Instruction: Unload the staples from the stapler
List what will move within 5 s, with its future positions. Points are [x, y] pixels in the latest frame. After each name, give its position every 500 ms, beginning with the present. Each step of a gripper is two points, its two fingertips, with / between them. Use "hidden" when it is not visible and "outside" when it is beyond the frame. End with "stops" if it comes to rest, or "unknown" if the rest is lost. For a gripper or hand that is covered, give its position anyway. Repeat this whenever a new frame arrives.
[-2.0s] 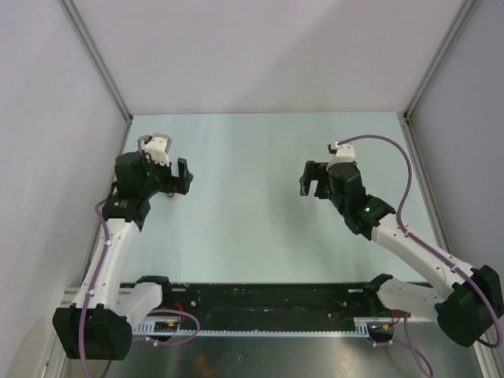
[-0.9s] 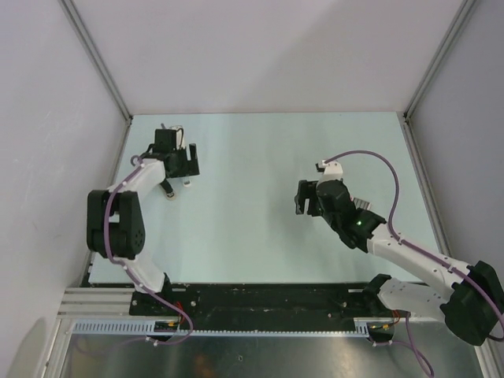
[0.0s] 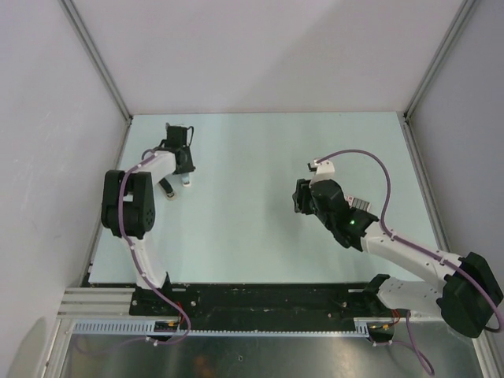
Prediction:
light blue stapler: [184, 172] [191, 204] [200, 210] [204, 213] hidden hidden hidden [209, 191] [203, 189] [203, 191] [205, 193]
robot's left gripper: [184, 171]/[189, 170] [189, 202]/[195, 201] [202, 213]/[219, 211] [179, 184]/[203, 180] [144, 186]/[169, 181] [147, 192]/[171, 188] [150, 194]/[171, 193] [176, 195]/[195, 203] [190, 197]/[205, 209] [195, 201]/[205, 210] [197, 206]/[198, 207]
robot's right gripper: [294, 195]/[306, 193] [288, 200]/[299, 197] [273, 208]/[287, 204] [231, 213]/[250, 205] [193, 215]/[211, 207] [200, 219]/[213, 213] [204, 216]/[211, 213] [210, 199]/[218, 198] [203, 195]/[211, 195] [203, 200]/[210, 201] [205, 200]/[211, 201]

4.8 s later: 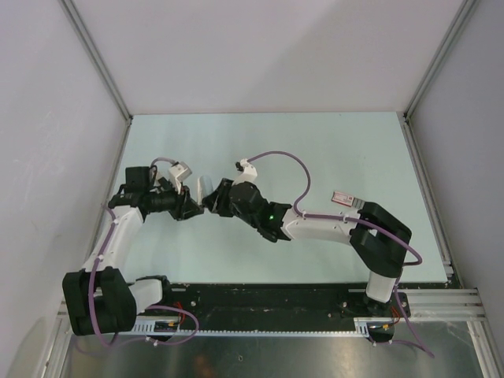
light blue stapler: [205, 191] [205, 198] [208, 215] [209, 222] [208, 213] [206, 219] hidden [196, 233] stops
black and beige stapler: [162, 182] [162, 182] [162, 182] [162, 182] hidden [162, 182] [162, 182] [162, 182] [163, 181] [189, 181] [225, 191]
robot's left gripper: [200, 207]/[203, 210] [193, 206]/[194, 207] [185, 218]/[186, 220] [184, 218]/[184, 219] [188, 210]/[195, 223] [166, 175]/[188, 184] [151, 178]/[176, 179] [151, 191]/[174, 189] [161, 187]/[172, 186] [170, 184]/[177, 183] [220, 198]/[226, 200]
robot's right gripper: [204, 200]/[211, 201] [204, 203]/[211, 204] [211, 230]/[217, 227] [212, 236]/[219, 233] [211, 228]/[218, 224] [214, 227]/[221, 224] [202, 240]/[208, 235] [193, 246]/[210, 232] [189, 231]/[206, 218] [204, 226]/[219, 215] [252, 202]/[268, 196]

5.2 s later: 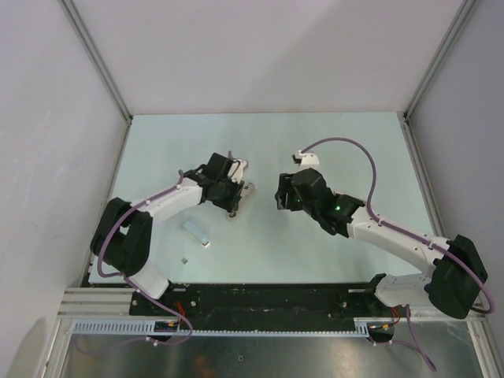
black and beige stapler: [241, 200] [254, 213] [257, 213] [257, 214] [257, 215] [255, 216] [249, 212] [246, 221] [246, 221] [246, 221] [240, 220]
robot's left gripper: [231, 206]/[237, 208] [249, 216]/[262, 223] [233, 192]/[246, 195] [215, 184]/[230, 189] [209, 185]/[226, 191] [206, 192]/[224, 200] [212, 199]/[228, 208] [218, 210]/[232, 219] [213, 205]/[227, 214] [210, 202]/[225, 212] [209, 202]/[224, 212]
robot's right gripper: [276, 196]/[292, 194] [275, 207]/[290, 208] [258, 209]/[274, 210] [242, 211]/[258, 208] [251, 218]/[266, 215] [254, 216]/[262, 214] [245, 203]/[252, 202] [241, 187]/[241, 187] [242, 211]/[260, 202] [243, 231]/[257, 220] [244, 225]/[249, 222]

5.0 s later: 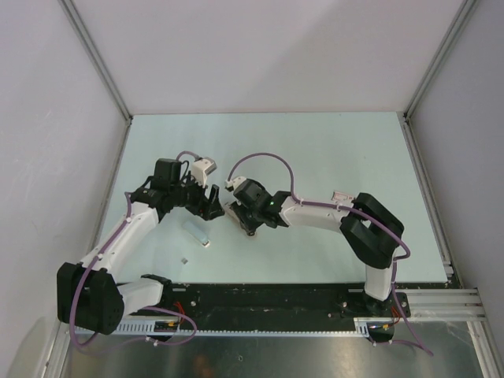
black and beige stapler: [240, 220] [229, 193] [232, 191] [233, 189] [234, 188] [237, 189] [249, 202] [257, 206] [264, 186] [271, 174] [273, 186]
robot's left gripper: [209, 202]/[224, 212] [215, 207]/[228, 217] [218, 211]/[229, 220] [223, 208]/[231, 216] [222, 210]/[224, 212] [214, 200]/[216, 202] [218, 192]/[219, 194] [221, 187]/[222, 188] [241, 193]/[244, 201] [221, 172]/[228, 179] [202, 172]/[210, 178]
robot's right gripper: [244, 225]/[249, 221] [233, 200]/[239, 199] [233, 197]/[239, 197] [230, 198]/[237, 199] [231, 199]/[237, 199] [236, 208]/[242, 207] [252, 222]/[258, 220] [263, 233]/[269, 230] [263, 201]/[269, 200] [274, 185]/[280, 184] [271, 194]/[278, 193]

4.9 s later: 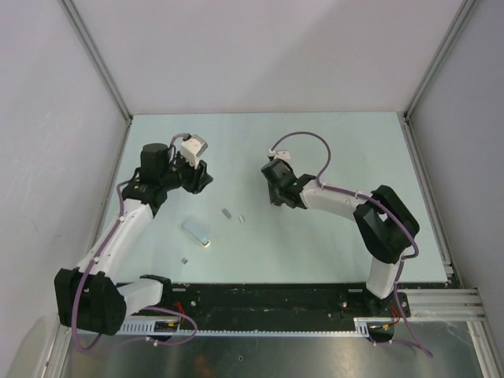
red and white staple box: hidden hidden [351, 202] [351, 202] [351, 202] [344, 202] [325, 209] [310, 211] [303, 212] [303, 212] [300, 215]
robot's left gripper: [204, 172]/[212, 178] [198, 179]/[206, 185] [192, 178]/[201, 184] [190, 178]/[199, 184] [190, 180]/[199, 187] stops
robot's right gripper: [275, 196]/[281, 195] [264, 192]/[277, 189] [292, 170]/[313, 172] [356, 182]/[374, 191] [363, 194]/[380, 204] [350, 194]/[367, 203] [328, 202]/[345, 210] [299, 222]/[317, 229] [318, 213]/[335, 222] [315, 202]/[330, 209] [300, 203]/[314, 208]

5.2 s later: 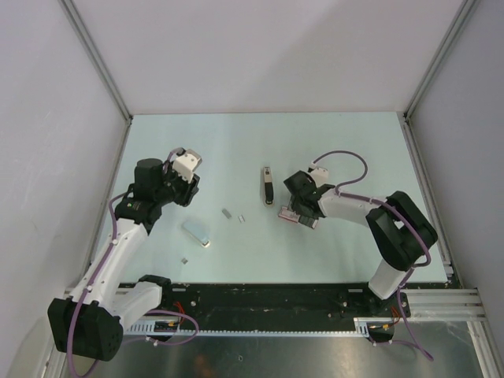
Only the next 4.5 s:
red and white staple box: [298, 217] [294, 229] [291, 242] stops
robot's left gripper: [188, 182]/[197, 189] [186, 182]/[195, 189] [186, 184]/[196, 190] [167, 184]/[186, 192] [155, 191]/[178, 196] stops
robot's right gripper: [295, 208]/[309, 212] [291, 220]/[304, 223] [289, 230]/[305, 234] [230, 201]/[244, 196] [216, 209]/[228, 201] [222, 210]/[233, 204] [223, 211]/[230, 207] [224, 215]/[229, 212] [229, 214]/[230, 213] [254, 208]/[256, 208]

